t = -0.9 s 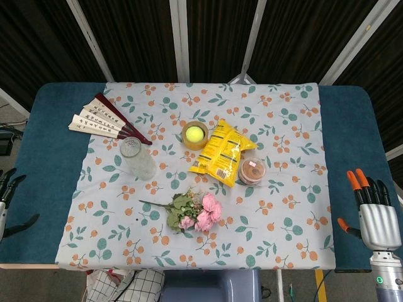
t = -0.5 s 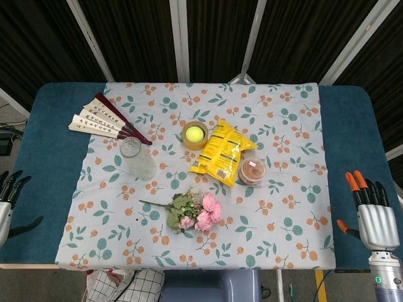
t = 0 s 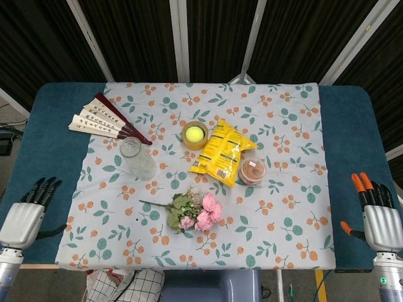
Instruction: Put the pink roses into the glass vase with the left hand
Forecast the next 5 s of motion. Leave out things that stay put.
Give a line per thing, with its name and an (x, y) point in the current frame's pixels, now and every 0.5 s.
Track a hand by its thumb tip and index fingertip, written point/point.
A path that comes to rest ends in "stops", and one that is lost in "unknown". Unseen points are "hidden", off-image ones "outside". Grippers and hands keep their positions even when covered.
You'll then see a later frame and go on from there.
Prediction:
pink rose bouquet: (192, 211) (192, 211) (192, 211) (192, 211) (192, 211) (191, 211) (197, 201) (195, 181) (171, 141) (151, 115) (147, 114)
left robot hand: (66, 225)/(61, 181) (118, 242)/(129, 199) (154, 235)/(168, 194) (183, 230)/(195, 189) (193, 232)/(206, 194) (192, 224)/(202, 196) (196, 217)/(204, 186) (190, 198)/(196, 161) (162, 161)/(163, 121) (140, 137)/(136, 102) (137, 135)/(131, 103)
right robot hand: (341, 222)/(353, 174) (342, 222)/(353, 174) (346, 221)/(359, 174) (349, 221)/(365, 174) (350, 220)/(367, 173) (352, 219)/(371, 172) (350, 219)/(368, 172) (347, 219)/(363, 172) (343, 220)/(358, 173) (345, 219)/(360, 173) (346, 219)/(363, 173)

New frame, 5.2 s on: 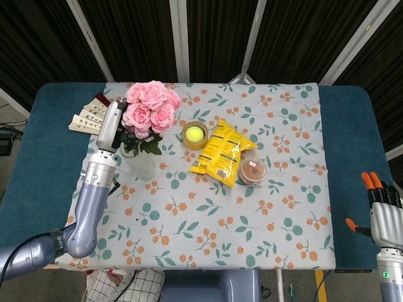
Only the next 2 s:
pink rose bouquet: (147, 117) (135, 123) (138, 134) stops
left robot hand: (137, 137)/(132, 106) (126, 143)/(120, 113) (129, 154)/(123, 108) (113, 170)/(104, 125) (82, 182)/(78, 138)

